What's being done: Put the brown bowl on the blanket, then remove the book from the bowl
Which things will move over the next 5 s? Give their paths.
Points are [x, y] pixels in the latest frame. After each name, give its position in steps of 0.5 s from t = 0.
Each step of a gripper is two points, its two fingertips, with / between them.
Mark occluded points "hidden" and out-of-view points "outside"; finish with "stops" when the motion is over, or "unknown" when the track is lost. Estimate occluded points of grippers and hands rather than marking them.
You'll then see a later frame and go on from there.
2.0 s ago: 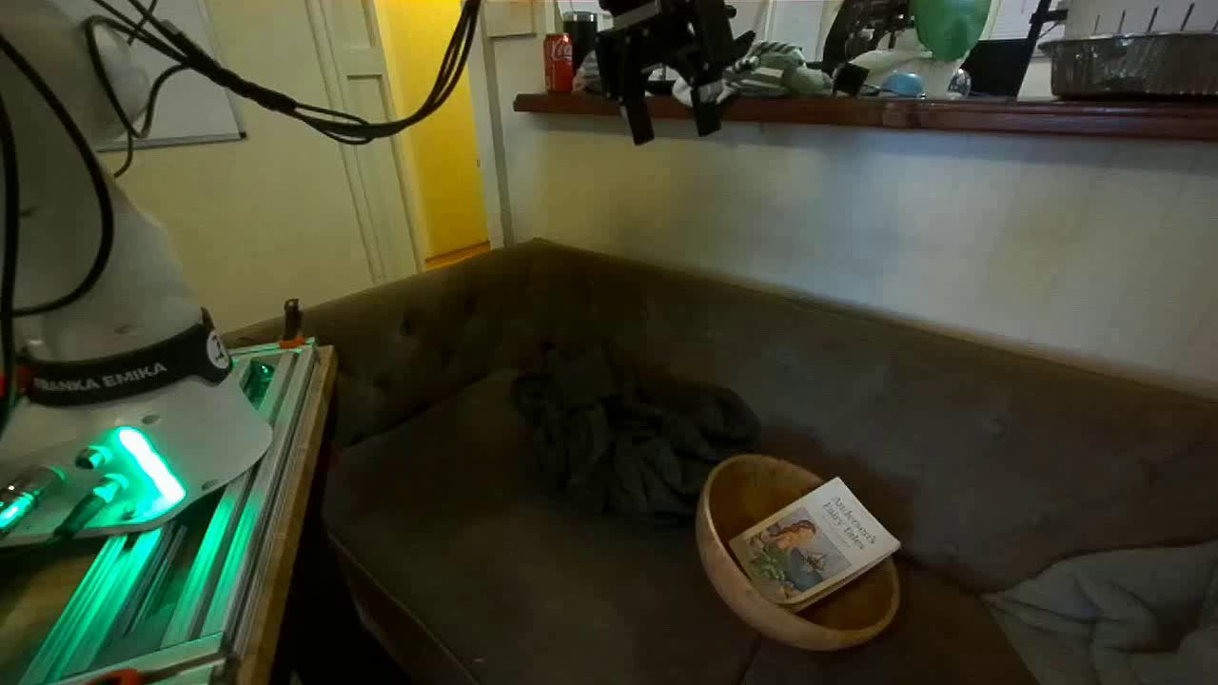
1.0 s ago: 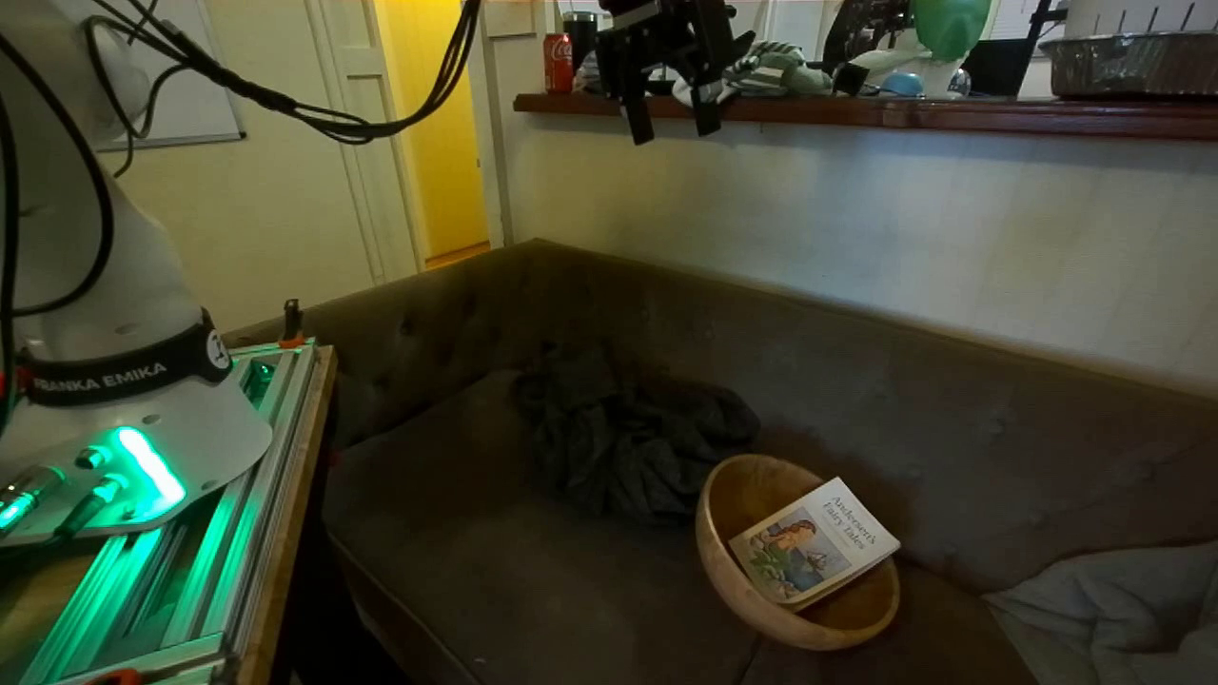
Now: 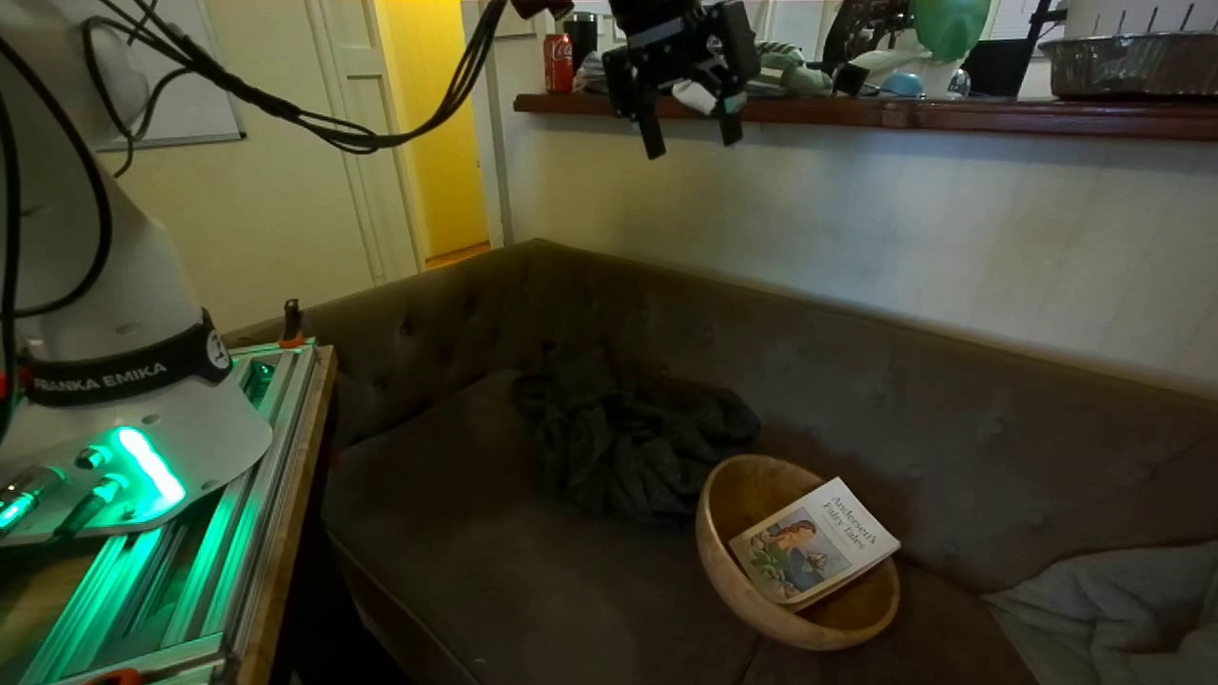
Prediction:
brown wooden bowl: [797, 552] [797, 552] [797, 552] [797, 552] [797, 552] [797, 552] [797, 552] [797, 552] [799, 550] [785, 578] [792, 537]
white paperback book: [814, 544] [814, 544] [814, 544] [814, 544] [814, 544] [814, 544] [814, 544] [814, 544] [816, 546] [808, 577] [824, 521]
gripper: [735, 142]/[664, 156] [786, 253]/[708, 260] [795, 308]/[721, 305] [777, 345]/[709, 335] [749, 439]/[692, 417] [744, 477]/[690, 448] [760, 491]/[704, 469] [738, 505]/[700, 491] [714, 500]/[704, 496] [697, 510]/[689, 505] [686, 479]/[678, 477]

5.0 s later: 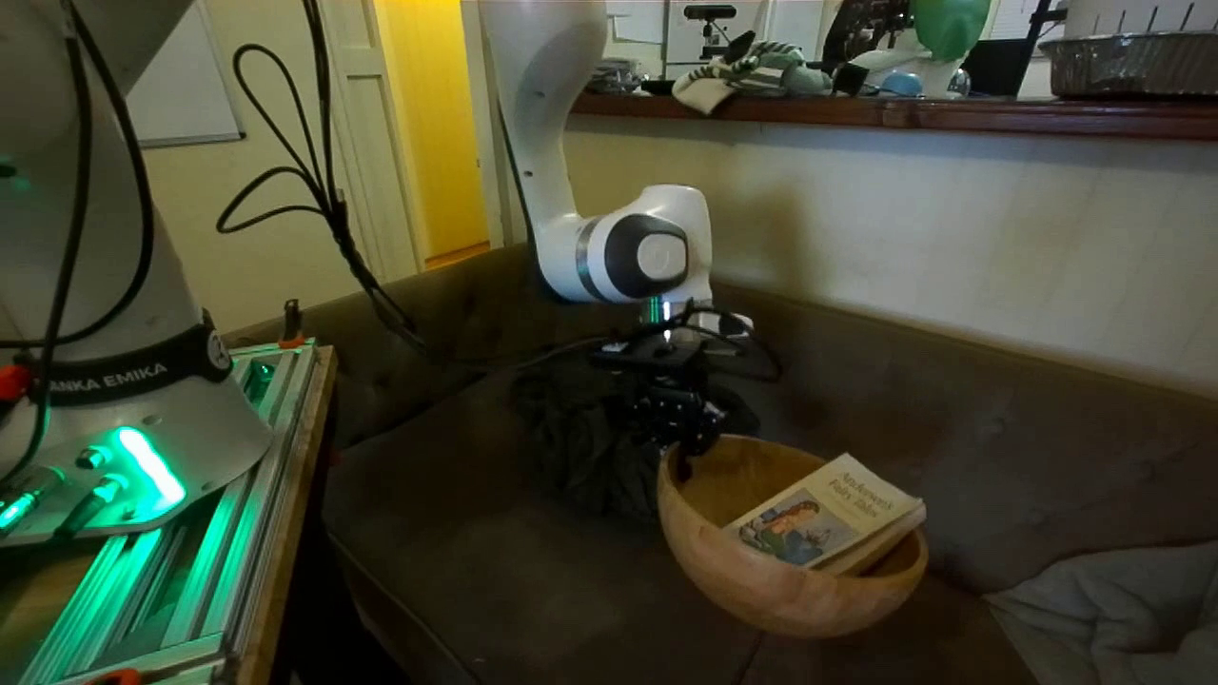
brown wooden bowl: [792, 537] [780, 407] [753, 396] [731, 396] [707, 345] [677, 320] [653, 350] [633, 382] stops
white paperback book: [824, 521] [806, 372] [751, 360] [731, 363] [701, 317] [663, 299] [640, 333] [624, 370] stops
gripper: [686, 479]/[678, 477] [676, 378]/[667, 380] [663, 384]/[655, 386] [648, 394]/[640, 396] [637, 354]/[630, 357] [612, 332]/[607, 335] [584, 361]/[578, 364] [573, 386]/[555, 393] [605, 353]/[567, 378] [643, 293]/[609, 325] [641, 309]/[606, 335]

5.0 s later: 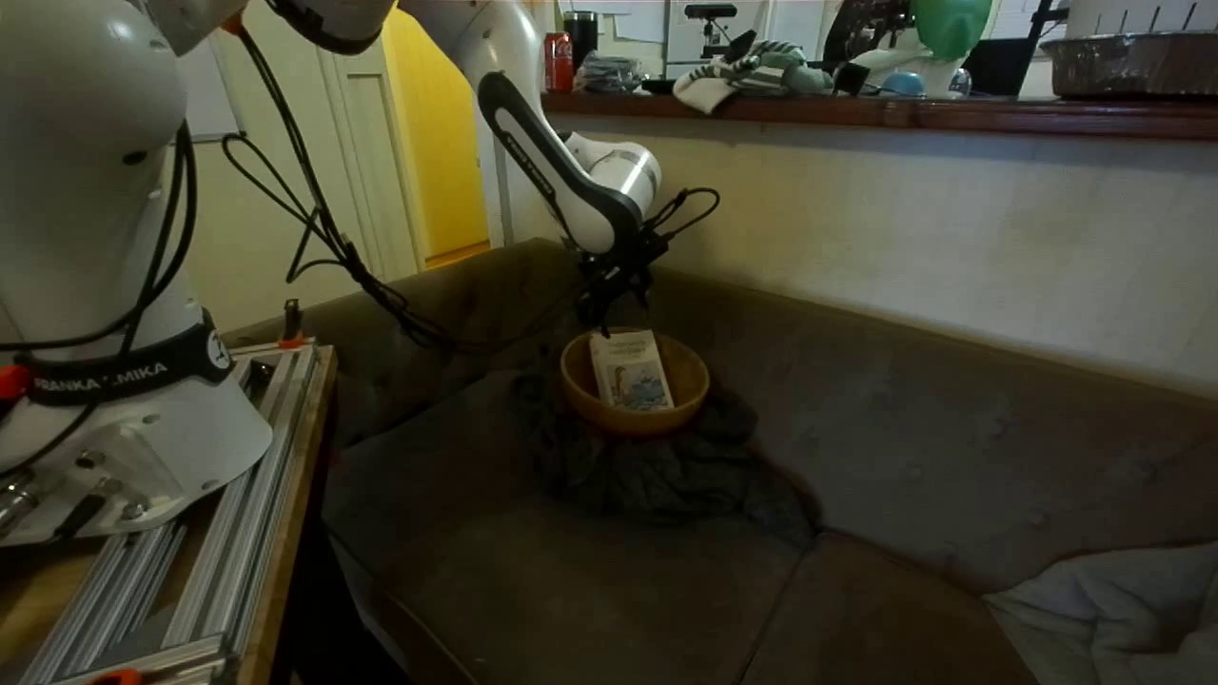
gripper: [641, 309]/[606, 335] [639, 323]/[603, 348] [627, 336]/[592, 359] [613, 342]/[580, 363] [625, 356]/[586, 371] [646, 386]/[604, 395] [654, 383]/[634, 389] [655, 369]/[644, 375] [654, 358]/[625, 374] [647, 362]/[617, 379] [635, 374]/[624, 380]

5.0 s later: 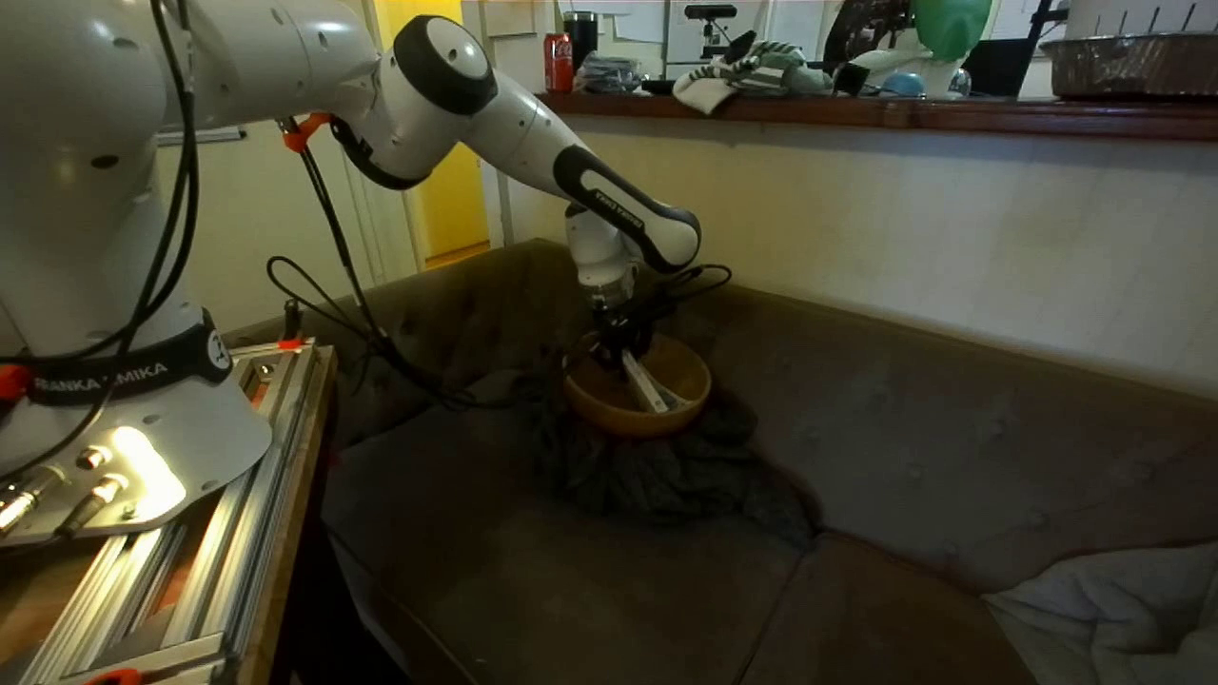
white paperback book: [649, 382] [645, 381] [636, 365] [609, 360] [598, 388] [618, 401] [639, 401] [729, 324] [842, 85] [913, 7] hidden
gripper: [635, 374]/[624, 380] [634, 373]/[624, 378] [623, 350]/[614, 356] [599, 335]/[588, 341] [600, 361]/[588, 368] [614, 369]/[603, 377] [648, 360]/[637, 371] [705, 316]/[695, 337] [839, 29]/[834, 71] [846, 0]/[842, 44] outside

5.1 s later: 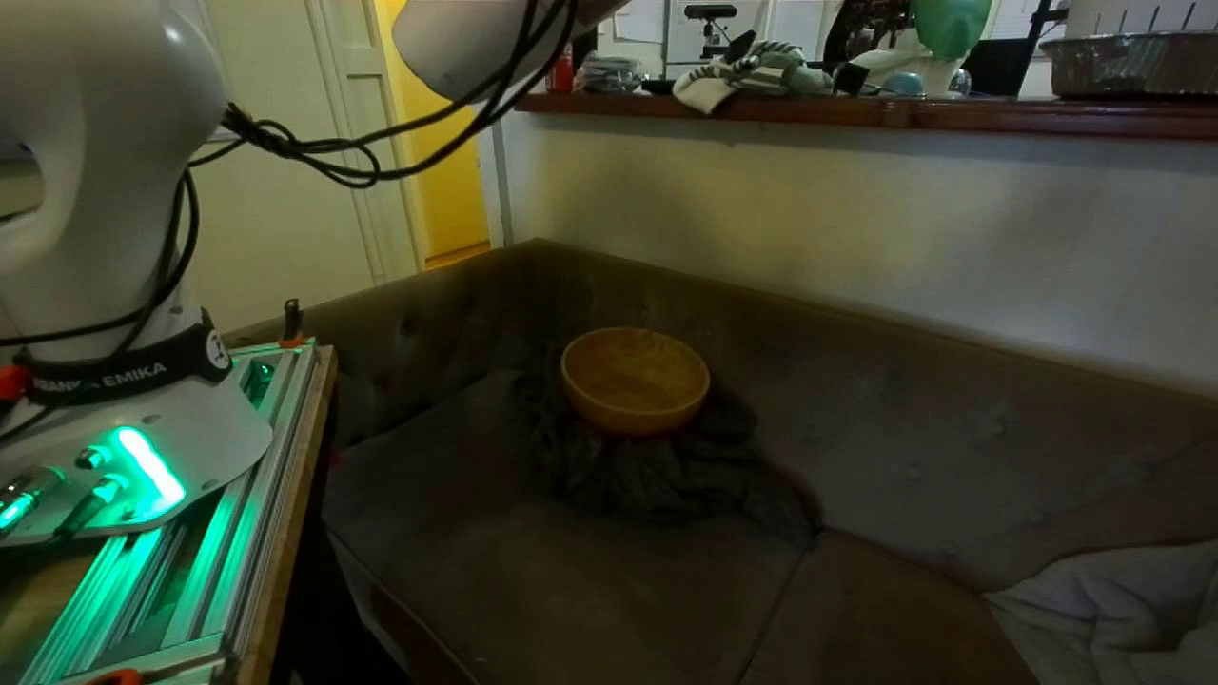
white paperback book: hidden hidden hidden hidden [942, 29] [852, 121] [742, 223] [712, 251] [710, 253] [715, 272] [709, 276]
gripper: outside outside outside outside outside/[902, 1] [808, 117]/[804, 134] [706, 217]/[702, 229] [680, 241]/[676, 253] [681, 241]/[677, 253] [683, 258]/[679, 271] [675, 261]/[671, 276]

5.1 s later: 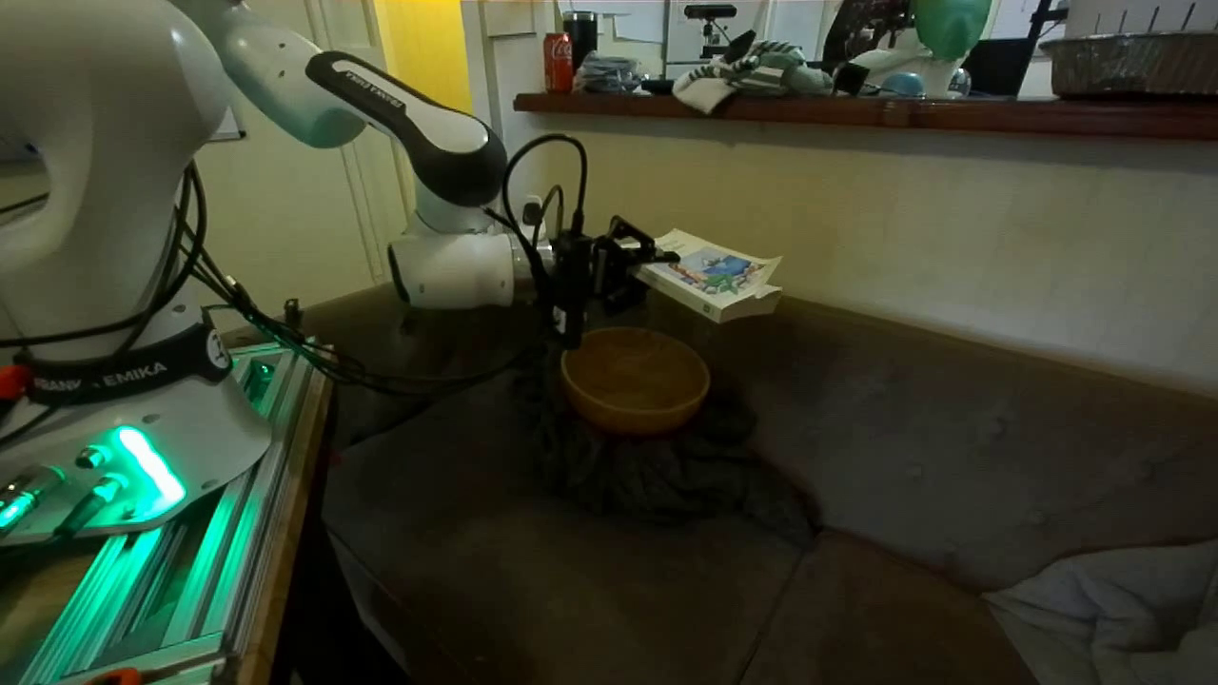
white paperback book: [708, 276] [736, 250] [788, 171] [807, 112] [826, 52] [819, 13] [801, 1] hidden hidden hidden hidden
gripper: [674, 262]/[670, 277] [695, 233]/[693, 251] [732, 161]/[731, 182] [745, 145]/[744, 167] [781, 47]/[782, 71] [762, 23]/[764, 44] outside/[784, 9] outside outside outside outside

